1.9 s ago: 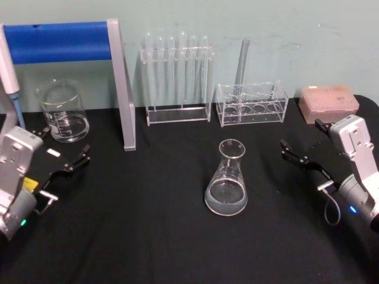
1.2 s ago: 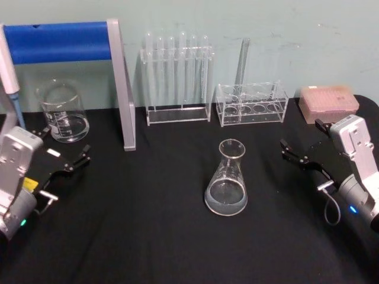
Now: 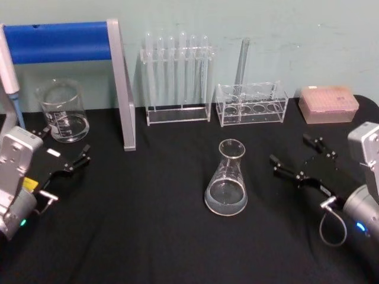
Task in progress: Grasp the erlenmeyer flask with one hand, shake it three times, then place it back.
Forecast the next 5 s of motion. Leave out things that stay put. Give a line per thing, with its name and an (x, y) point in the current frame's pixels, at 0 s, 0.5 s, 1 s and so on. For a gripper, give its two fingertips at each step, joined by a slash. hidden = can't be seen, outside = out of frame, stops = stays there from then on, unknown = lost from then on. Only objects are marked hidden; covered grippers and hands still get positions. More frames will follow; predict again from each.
glass erlenmeyer flask: (227, 180) (227, 180) (227, 180) (227, 180) (227, 180) (227, 180) (227, 179) (228, 179) (229, 175) (233, 164) (236, 157)
robot's right gripper: (274, 157)/(305, 137) (254, 175)/(281, 151) (236, 175)/(261, 150) (222, 172)/(247, 149) (215, 165)/(240, 143) (214, 161)/(239, 140) (213, 162)/(239, 140) (217, 157)/(234, 143) (221, 155)/(232, 145) (224, 138)/(236, 128) (227, 130)/(240, 121)

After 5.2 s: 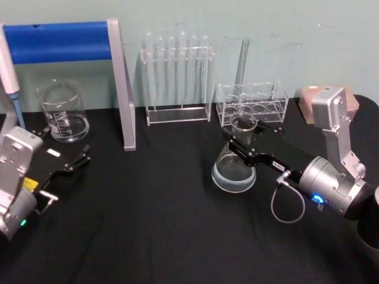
glass erlenmeyer flask: (236, 156) (217, 166) (198, 177) (179, 195) (189, 183) (224, 153) (246, 138) (234, 146) (221, 154) (207, 165) (189, 185)
robot's right gripper: (227, 130)/(240, 120) (217, 132)/(230, 122) (185, 152)/(197, 139) (163, 174)/(175, 158) (174, 160)/(186, 146) (214, 126)/(227, 116) (246, 108)/(260, 100) (255, 105)/(270, 97) (227, 119)/(241, 110) (193, 141)/(206, 129) (173, 164)/(185, 150)

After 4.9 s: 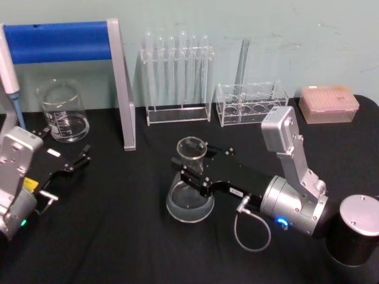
glass erlenmeyer flask: (191, 182) (181, 196) (199, 175) (221, 160) (243, 146) (265, 132) (235, 146) (204, 164) (190, 180) (205, 166) (221, 152)
robot's right gripper: (175, 160)/(188, 146) (165, 175)/(176, 159) (185, 152)/(197, 139) (228, 118)/(242, 109) (257, 105)/(272, 98) (259, 105)/(274, 98) (225, 119)/(239, 110) (193, 140)/(206, 129) (176, 157)/(188, 144) (180, 153)/(193, 140) (210, 128)/(224, 117)

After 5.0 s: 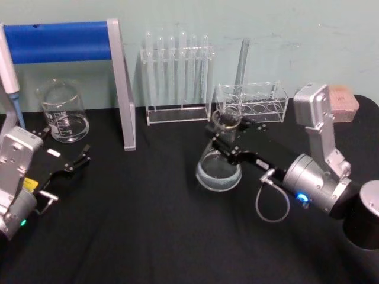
glass erlenmeyer flask: (221, 152) (234, 145) (246, 138) (259, 131) (237, 143) (225, 150) (222, 155) (219, 167) (217, 175) (216, 180) (216, 180)
robot's right gripper: (210, 128)/(224, 117) (243, 108)/(258, 100) (263, 102)/(278, 95) (252, 104)/(266, 97) (228, 116)/(242, 108) (214, 126)/(228, 116) (211, 132)/(225, 122) (208, 145)/(220, 135) (206, 154)/(219, 144) (204, 159)/(217, 148) (205, 159)/(217, 149)

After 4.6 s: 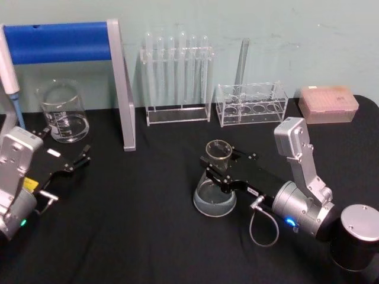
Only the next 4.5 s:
robot's right gripper: (204, 159)/(217, 149) (204, 160)/(218, 148) (198, 165)/(224, 144) (201, 168)/(228, 145) (226, 185)/(250, 159) (255, 175)/(281, 151) (277, 134)/(311, 115) (273, 127)/(307, 107) stops

